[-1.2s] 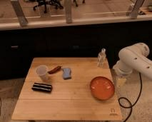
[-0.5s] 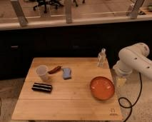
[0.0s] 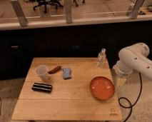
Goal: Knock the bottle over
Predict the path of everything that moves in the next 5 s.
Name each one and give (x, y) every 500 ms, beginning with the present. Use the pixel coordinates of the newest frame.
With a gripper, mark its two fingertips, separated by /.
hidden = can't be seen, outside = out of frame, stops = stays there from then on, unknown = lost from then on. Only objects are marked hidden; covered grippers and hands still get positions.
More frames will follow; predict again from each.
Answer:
robot's right gripper: (117, 88)/(113, 71) (117, 88)/(113, 71) (116, 85)/(112, 71) (114, 81)/(111, 72) (111, 75)/(111, 73) (110, 72)/(109, 70) (107, 68)/(107, 66) (106, 66)/(106, 64) (105, 64)/(105, 63) (104, 62)/(104, 61) (103, 61)/(102, 60)

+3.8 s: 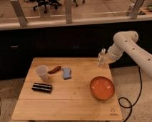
robot's right gripper: (106, 65)/(105, 63) (105, 63)/(105, 62) (104, 62)/(103, 61) (101, 61)/(100, 60) (99, 63)/(99, 62) (96, 64)/(96, 63) (93, 64)/(92, 62) (91, 62)/(91, 61) (90, 63)/(90, 62) (89, 64)/(89, 63) (89, 64)/(88, 63)

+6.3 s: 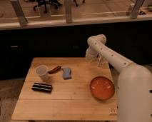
robot's right gripper: (87, 64)/(87, 63) (87, 63)/(86, 63) (85, 63)/(85, 62) (84, 64)/(83, 63) (82, 64)/(81, 63) (78, 64)/(77, 63) (74, 64)/(73, 63) (70, 63)/(69, 62) (66, 63)/(65, 63) (63, 63)/(62, 63) (62, 63)/(61, 63)

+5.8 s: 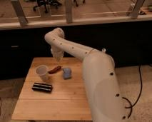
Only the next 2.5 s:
robot's right gripper: (60, 63)/(58, 63) (62, 62)/(61, 62) (63, 61)/(62, 61) (64, 62)/(62, 62) (64, 63)/(63, 63) (67, 62)/(66, 61)

